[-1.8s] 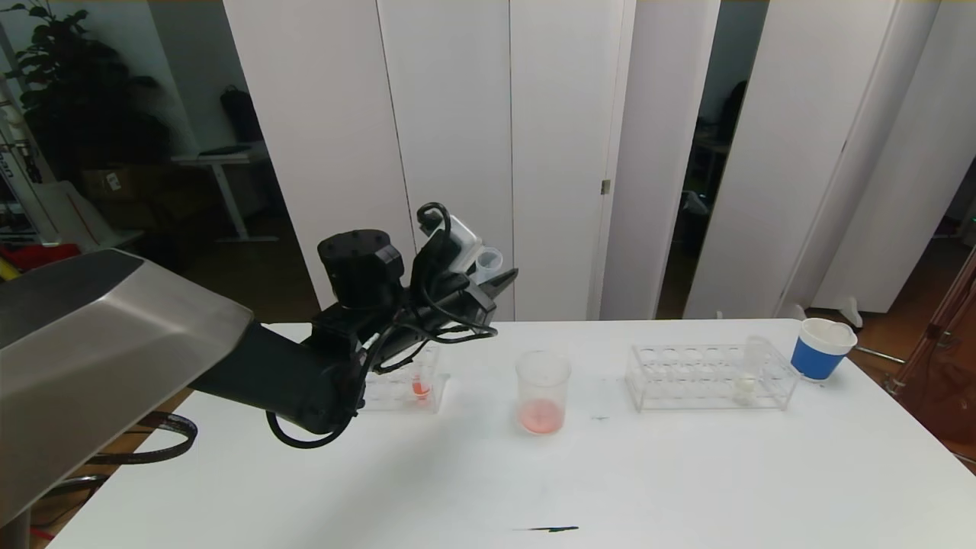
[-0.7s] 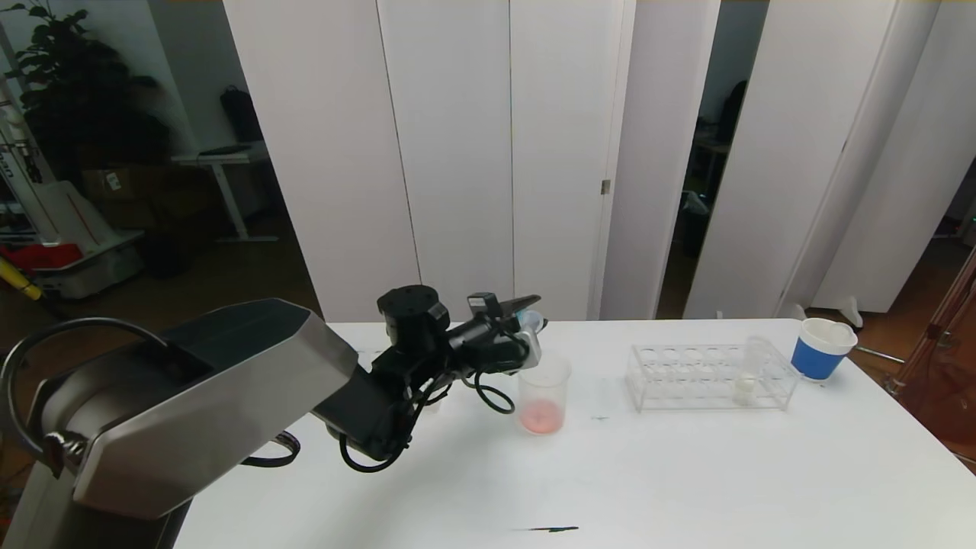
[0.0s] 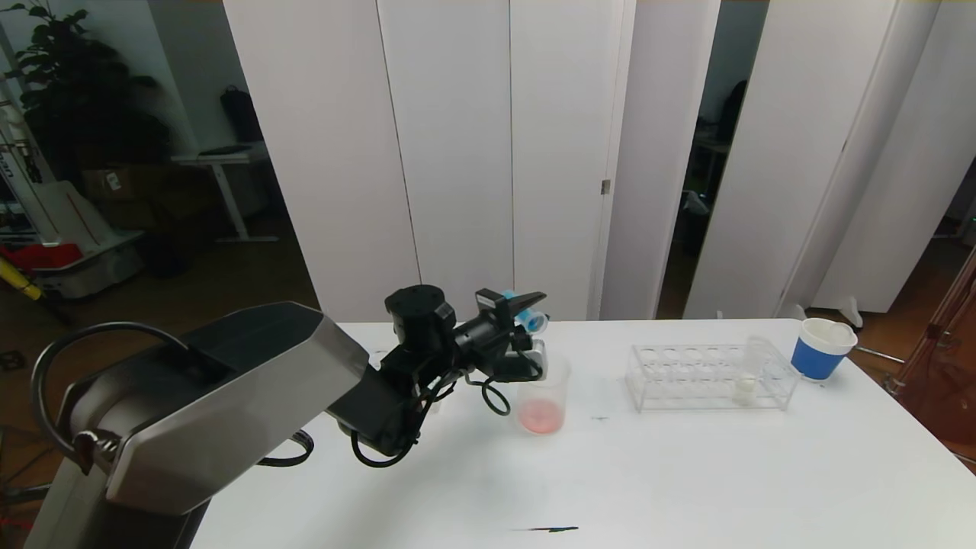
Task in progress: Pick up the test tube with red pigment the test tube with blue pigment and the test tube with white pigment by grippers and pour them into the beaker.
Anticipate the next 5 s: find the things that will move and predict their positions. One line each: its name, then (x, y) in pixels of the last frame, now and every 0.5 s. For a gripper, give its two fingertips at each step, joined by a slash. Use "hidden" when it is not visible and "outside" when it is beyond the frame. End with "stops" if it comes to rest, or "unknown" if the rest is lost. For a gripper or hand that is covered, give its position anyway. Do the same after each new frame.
test tube with blue pigment: (522, 311) (523, 306) (522, 302) (517, 297) (515, 293) (515, 290) (492, 283) (462, 275) hidden (364, 268) (327, 275)
black robot gripper: (546, 294)/(547, 319) (546, 291)/(547, 314) (546, 287)/(547, 308) (540, 282)/(543, 303) (540, 278)/(541, 299) (539, 275)/(540, 296) (515, 259)/(522, 281) (485, 239)/(499, 263) (419, 243)/(446, 253) (363, 244)/(394, 244) (317, 252)/(348, 250)

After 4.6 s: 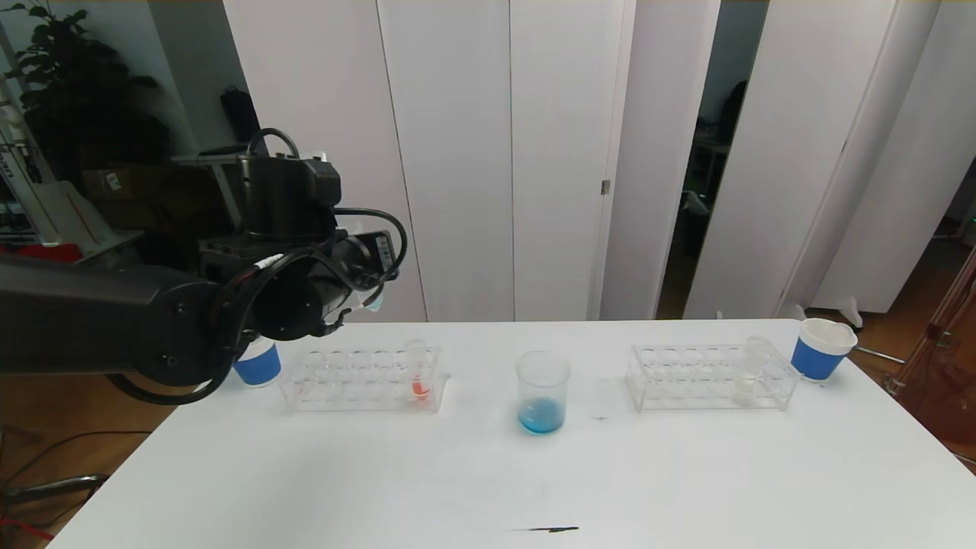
test tube with blue pigment: (364, 268) (318, 276) (272, 284) (242, 300) (253, 326) (260, 341) stops
black robot gripper: (352, 244)/(384, 242) (308, 254)/(339, 252) (263, 263)/(294, 261) (233, 280)/(264, 277) (246, 307)/(274, 303) (253, 318)/(282, 315) (242, 312)/(280, 309) (230, 306)/(278, 303) (218, 299)/(276, 296) (161, 289)/(234, 286) (85, 357)/(165, 342)

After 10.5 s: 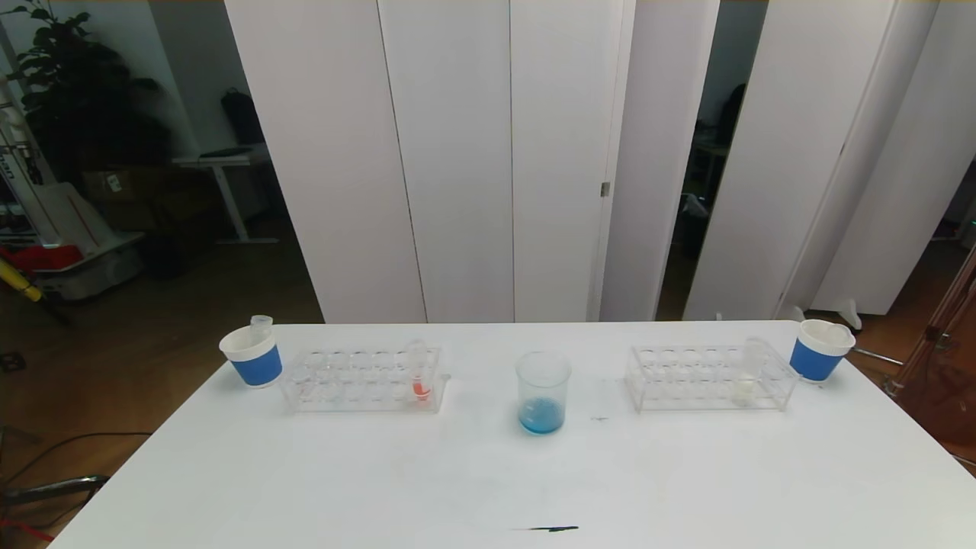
black robot gripper: outside outside (46, 244)/(134, 227) (203, 280)/(290, 283) (297, 340)/(376, 345) (330, 362)/(404, 364) (351, 362)/(421, 360) (363, 353)/(428, 351) (374, 345)/(435, 344) (379, 348)/(438, 347) (383, 347)/(440, 345)

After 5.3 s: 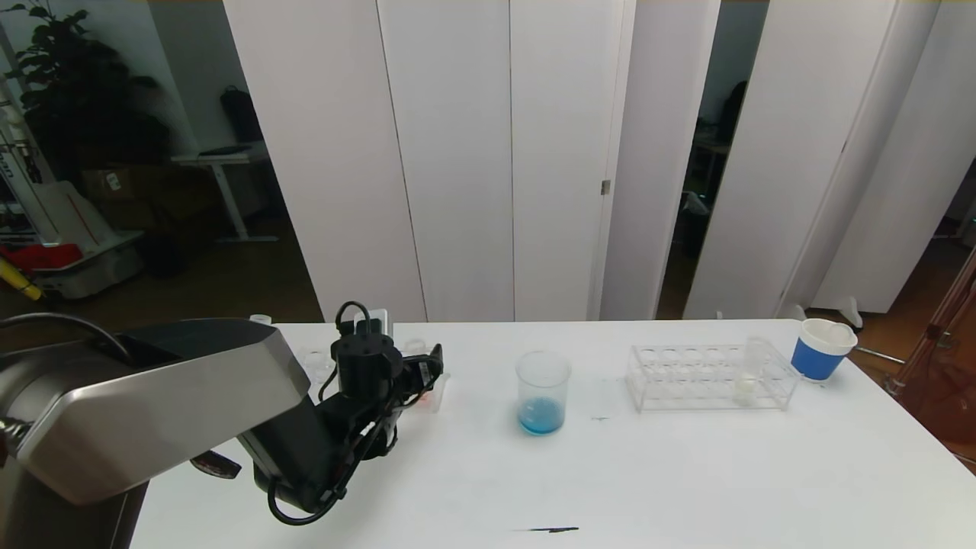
test tube with red pigment: (419, 371) (417, 371) (415, 371) (415, 371) (413, 369) (403, 349) (400, 300) (400, 254) (438, 267) (475, 279) (500, 294)
black robot gripper: (384, 345)/(441, 343) (393, 348)/(436, 347) (401, 352)/(431, 350) (403, 352)/(430, 351) (401, 351)/(430, 349) (390, 329)/(420, 326) (386, 278)/(422, 276) (386, 230)/(427, 229) (433, 242)/(469, 250) (481, 254)/(511, 272) (515, 269)/(536, 294)

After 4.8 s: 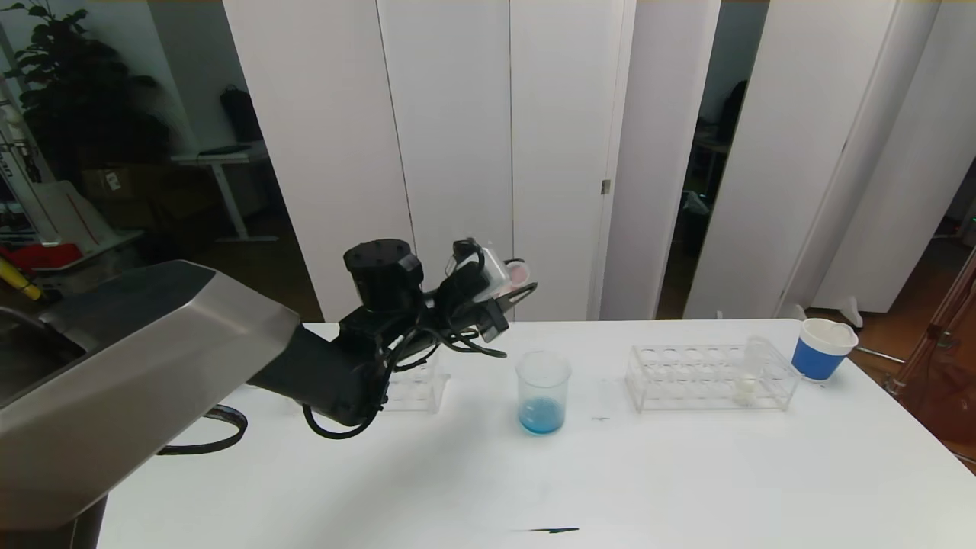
test tube with red pigment: (497, 287) (504, 304) (508, 308) (511, 306) (514, 304) (514, 300) (514, 297) (515, 294) (515, 289) (516, 284) (517, 281)
black robot gripper: (509, 261)/(537, 285) (524, 283)/(536, 307) (530, 290)/(535, 314) (532, 290)/(534, 313) (534, 290)/(534, 313) (534, 285)/(534, 308) (534, 282)/(534, 305) (535, 280)/(535, 302) (535, 273)/(535, 296) (536, 269)/(536, 292) (537, 266)/(537, 289)

